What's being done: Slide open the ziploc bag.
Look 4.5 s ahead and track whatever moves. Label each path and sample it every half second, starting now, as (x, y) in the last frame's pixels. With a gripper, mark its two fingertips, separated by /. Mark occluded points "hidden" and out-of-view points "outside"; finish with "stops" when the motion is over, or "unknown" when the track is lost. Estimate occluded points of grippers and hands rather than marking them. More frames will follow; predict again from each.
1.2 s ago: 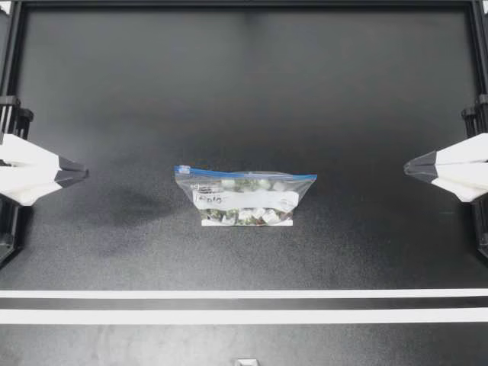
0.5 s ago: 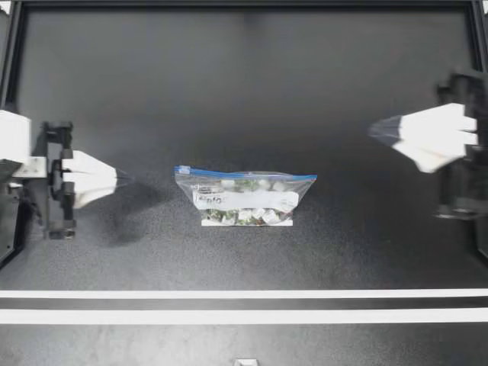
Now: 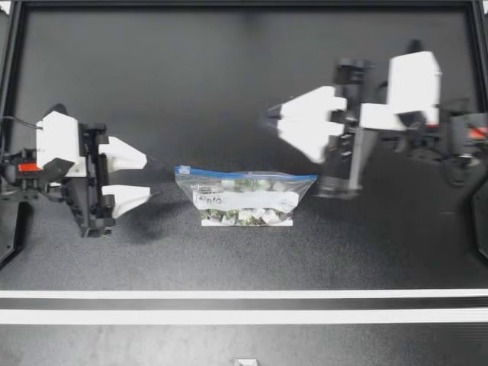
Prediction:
robot's left gripper: (154, 153)/(159, 189) (173, 154)/(178, 188) (179, 167)/(180, 173) (181, 172)/(181, 173) (181, 172)/(181, 173) (179, 173)/(179, 174) (177, 173)/(177, 174) (174, 175)/(174, 175) (174, 174)/(174, 175) (173, 171)/(174, 176)
robot's right gripper: (268, 128)/(271, 105) (199, 149)/(205, 107) (188, 181)/(192, 141) (194, 194)/(197, 155) (198, 180)/(198, 172) (227, 177)/(227, 174) (273, 176)/(273, 173) (307, 172)/(306, 169) (320, 174)/(320, 171) (322, 178)/(321, 169)

